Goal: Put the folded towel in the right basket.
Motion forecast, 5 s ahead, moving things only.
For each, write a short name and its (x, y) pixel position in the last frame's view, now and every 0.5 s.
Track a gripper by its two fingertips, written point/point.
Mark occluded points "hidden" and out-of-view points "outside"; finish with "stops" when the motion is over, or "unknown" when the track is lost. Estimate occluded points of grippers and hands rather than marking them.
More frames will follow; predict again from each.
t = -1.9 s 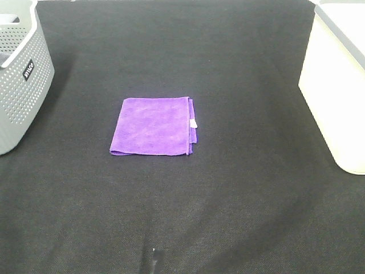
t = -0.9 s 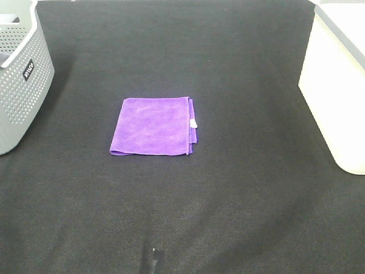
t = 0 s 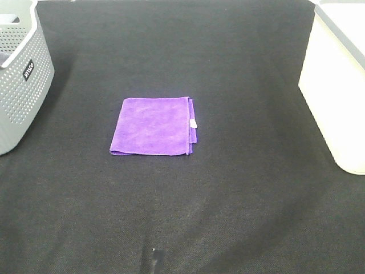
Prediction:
purple folded towel: (154, 126) (154, 126) (154, 126) (154, 126) (154, 126) (154, 126) (154, 126) (154, 126) (154, 126) (152, 127) (174, 112)
black robot gripper: outside outside outside outside outside (329, 32)/(364, 57) (270, 46)/(319, 71) (204, 87)/(242, 108) (180, 107)/(214, 125) (155, 116)/(189, 128) (168, 102)/(192, 109)

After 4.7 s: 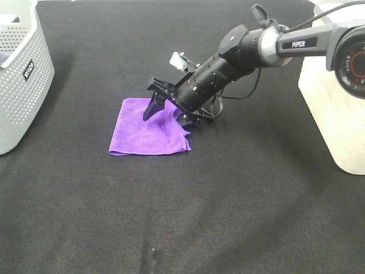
purple folded towel: (151, 127) (185, 104) (220, 82) (355, 16) hidden hidden hidden hidden hidden hidden hidden
black robot gripper: (144, 120)/(179, 128) (179, 94)/(198, 99) (214, 67)/(218, 69) outside outside outside outside outside outside outside outside

